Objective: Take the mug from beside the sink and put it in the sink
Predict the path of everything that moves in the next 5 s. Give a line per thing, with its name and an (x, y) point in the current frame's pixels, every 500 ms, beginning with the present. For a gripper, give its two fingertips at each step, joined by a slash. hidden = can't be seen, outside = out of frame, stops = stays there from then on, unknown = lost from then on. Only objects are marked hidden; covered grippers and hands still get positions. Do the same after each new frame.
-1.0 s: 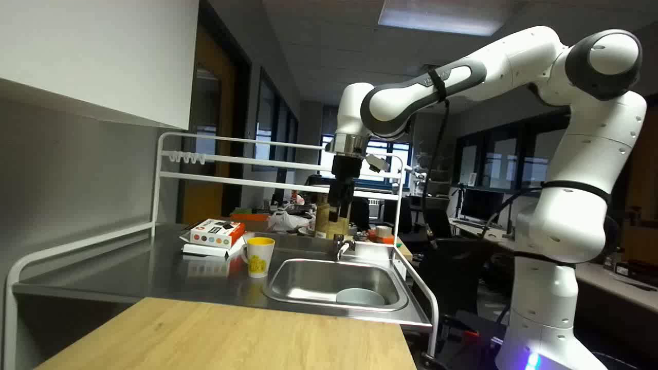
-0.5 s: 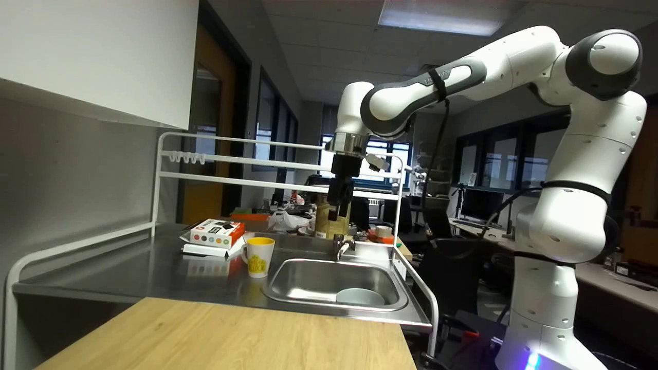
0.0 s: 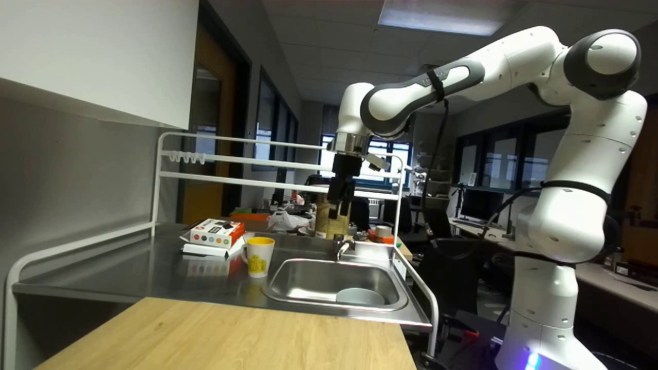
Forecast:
gripper: (343, 214)/(333, 218) (324, 197)/(311, 197) (297, 201)/(280, 201) (287, 205)/(268, 206) (287, 211)/(267, 211) (298, 218)/(278, 218) (292, 226)/(271, 225) (279, 226)/(256, 224) (286, 233)/(263, 233) (289, 240)/(266, 241) (288, 245)/(265, 246)

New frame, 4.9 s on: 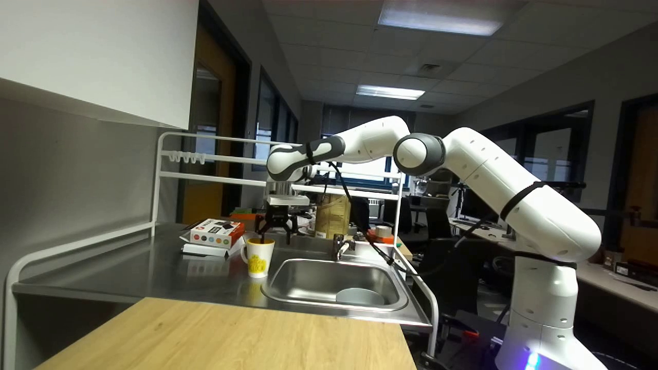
white and yellow mug: (259, 257) (259, 257) (258, 256) (248, 248) (248, 237) (270, 251) (291, 264) (308, 273) (313, 282) (310, 291) (307, 307)
gripper: (288, 243)/(264, 244) (284, 251)/(270, 252) (276, 250)/(273, 250) (266, 240)/(264, 240) (263, 222)/(261, 221) (289, 240)/(287, 240) (312, 255)/(310, 255) (325, 259)/(323, 259) (329, 268)/(327, 268) (325, 275)/(324, 275) (323, 293)/(322, 293)

